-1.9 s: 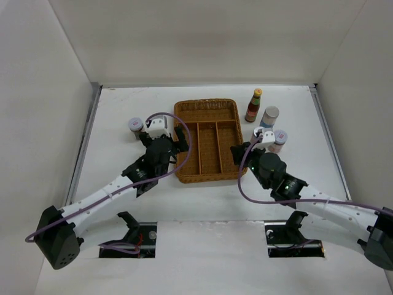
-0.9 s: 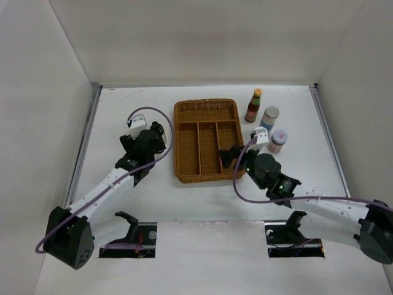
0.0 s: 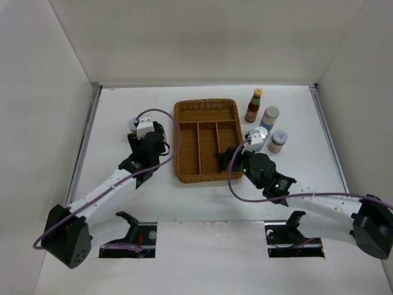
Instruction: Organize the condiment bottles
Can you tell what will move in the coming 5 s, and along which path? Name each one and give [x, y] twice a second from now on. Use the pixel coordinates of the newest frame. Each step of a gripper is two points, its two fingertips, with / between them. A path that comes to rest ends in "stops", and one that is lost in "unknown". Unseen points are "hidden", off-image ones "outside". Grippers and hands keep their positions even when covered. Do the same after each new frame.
grinder with grey-black cap: hidden [185, 128] hidden hidden [189, 109] stops
white bottle with black spout cap: [158, 135] hidden [158, 135] [158, 135] [158, 135] hidden hidden [193, 97] hidden hidden hidden
robot's left gripper: [140, 143]/[155, 140] [170, 111]/[186, 110] [180, 102]/[193, 101] [180, 108]/[200, 107] [146, 106]/[168, 100] [148, 127]/[166, 123] [149, 127]/[162, 124] [188, 80]/[203, 78] [205, 103]/[217, 104] [204, 104]/[217, 104] [208, 98]/[230, 99]
robot's right gripper: [215, 154]/[231, 150] [216, 152]/[232, 149] [219, 153]/[234, 149] [219, 152]/[236, 149] [219, 152]/[236, 149] [219, 153]/[236, 149] [219, 152]/[236, 149] [223, 150]/[240, 148] [224, 150]/[241, 148] [225, 149]/[243, 147] [234, 142]/[246, 141]

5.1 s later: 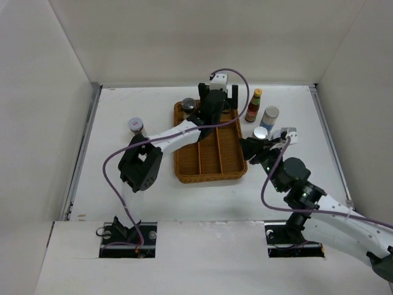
red sauce bottle with yellow cap: [253, 106] [253, 106] [253, 106] [253, 105] [257, 98] [239, 88] [228, 101] [227, 105] stops
robot's left gripper: [211, 92]/[234, 94] [176, 107]/[189, 105] [156, 148]/[170, 143] [153, 146]/[168, 140] [153, 145]/[168, 139] [154, 146]/[170, 140] [154, 146]/[169, 140] [153, 146]/[169, 141] [150, 146]/[165, 140] [138, 127]/[157, 116] [126, 127]/[144, 116]
robot's right gripper: [240, 138]/[247, 137] [260, 107]/[272, 110] [254, 93]/[273, 98] [249, 92]/[264, 94] [256, 91]/[264, 92] [243, 72]/[252, 72] [226, 91]/[234, 90] [224, 95]/[236, 95] [219, 89]/[237, 88] [217, 106]/[234, 106] [215, 142]/[233, 139]

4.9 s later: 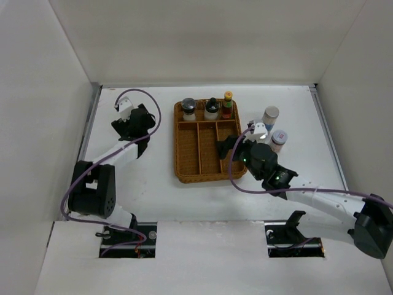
tall white shaker with silver lid: [257, 141] [257, 141] [257, 141] [257, 141] [257, 141] [257, 141] [257, 141] [256, 137] [214, 133] [195, 143] [186, 151]
robot's left gripper: [126, 129]/[144, 118] [128, 128]/[142, 120] [144, 117]/[158, 111] [181, 121]/[195, 120] [179, 122]/[200, 119] [157, 123]/[179, 117] [157, 131]/[178, 124] [154, 132]/[175, 126] [134, 144]/[153, 132] [129, 149]/[146, 136] [132, 149]/[149, 136]
robot's right gripper: [215, 141]/[232, 139] [215, 142]/[232, 139] [219, 140]/[237, 138] [227, 136]/[246, 135] [245, 127]/[265, 131] [250, 125]/[271, 130] [253, 125]/[274, 130] [253, 133]/[268, 136] [209, 123]/[224, 122] [180, 147]/[193, 142] [190, 127]/[211, 120]

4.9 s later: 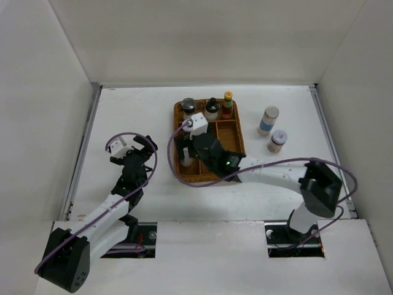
tall shaker with blue band: [268, 120] [268, 120] [268, 120] [268, 120] [251, 113] [217, 125] [209, 129] stops
robot's left gripper: [131, 148]/[148, 136] [136, 146]/[153, 134] [139, 145]/[156, 134] [139, 146]/[157, 134] [139, 146]/[156, 135] [139, 147]/[156, 136] [139, 147]/[156, 136] [141, 146]/[158, 136] [142, 145]/[159, 134] stops
robot's right gripper: [177, 142]/[197, 133] [269, 95]/[290, 102] [264, 105]/[282, 109] [267, 109]/[279, 112] [250, 98]/[265, 101] [206, 117]/[219, 114] [199, 119]/[215, 115] [263, 105]/[284, 112] [270, 136]/[288, 142] [254, 133]/[270, 135] [208, 151]/[222, 147]

